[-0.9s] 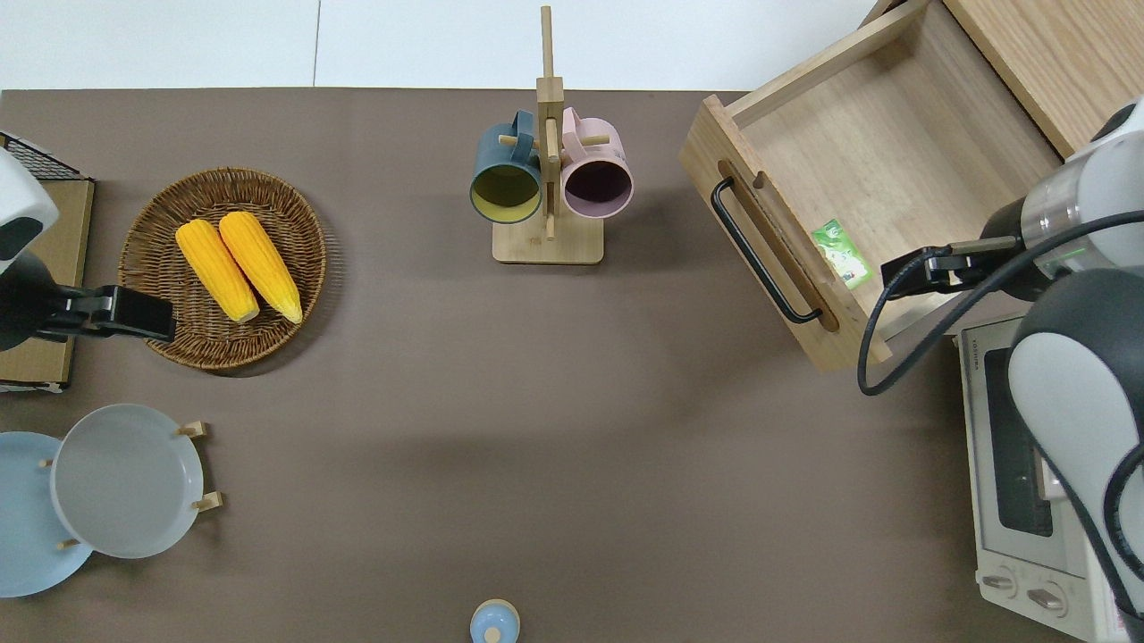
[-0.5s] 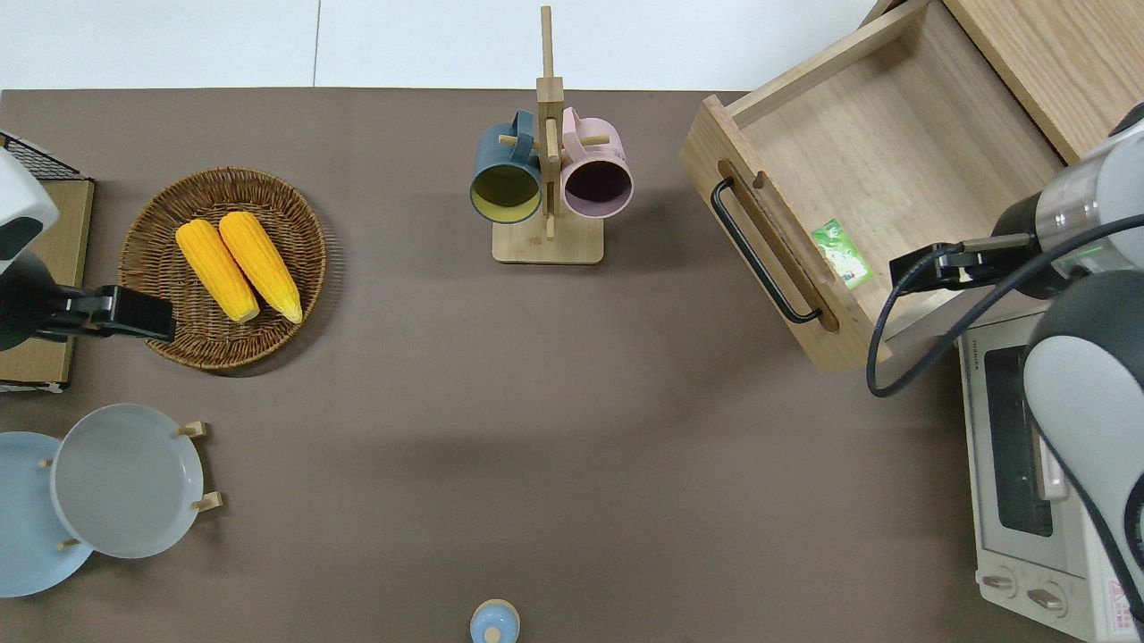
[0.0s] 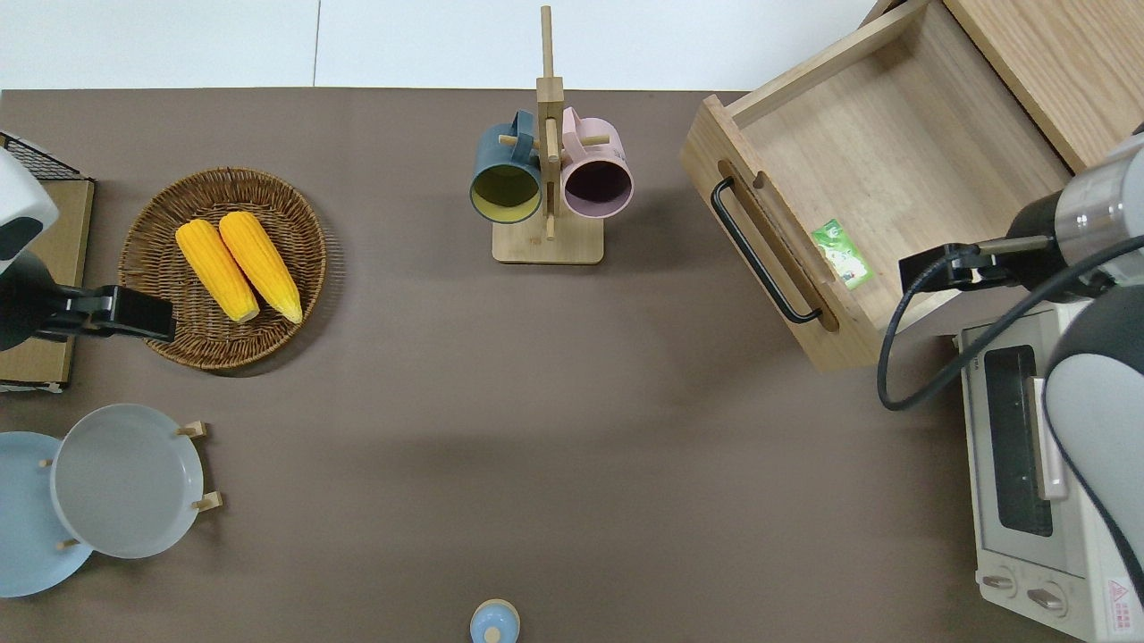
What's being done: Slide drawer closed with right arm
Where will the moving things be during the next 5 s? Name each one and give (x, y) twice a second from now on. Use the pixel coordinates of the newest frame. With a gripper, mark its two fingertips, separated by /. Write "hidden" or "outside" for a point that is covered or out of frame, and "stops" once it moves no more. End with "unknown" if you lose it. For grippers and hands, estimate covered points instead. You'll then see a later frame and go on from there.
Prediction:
wooden drawer with black handle: (880, 182) (880, 182) (880, 182) (880, 182) (880, 182) (880, 182) (880, 182) (880, 182) (883, 180) (913, 163) (954, 139)
right gripper: (901, 263)/(901, 284) (929, 269)/(929, 291) (949, 266)/(949, 288) (948, 264)/(948, 286) (804, 291)/(804, 316) (779, 281)/(784, 305) (753, 270)/(763, 293) (734, 258)/(748, 279) (762, 240)/(776, 261) (795, 220)/(809, 242) (836, 196)/(850, 217)

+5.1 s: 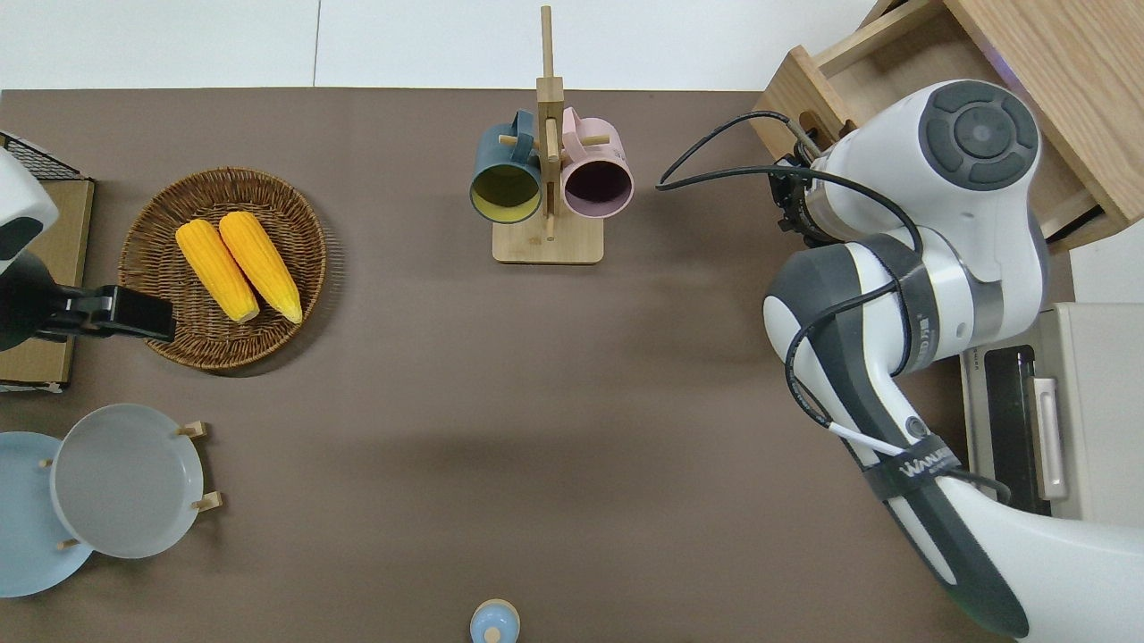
wooden drawer with black handle: (965, 132) (1012, 106) (1049, 84) (1058, 78) (1068, 73) (1076, 68) stops
right gripper: (847, 189)/(862, 211) (894, 163)/(909, 184) (931, 141)/(946, 163) (940, 136)/(955, 158) (950, 131)/(964, 153) (958, 127)/(972, 148) (952, 130)/(967, 151) (896, 165)/(910, 186) (866, 226)/(878, 249) (871, 259)/(879, 282) (882, 267)/(887, 290)

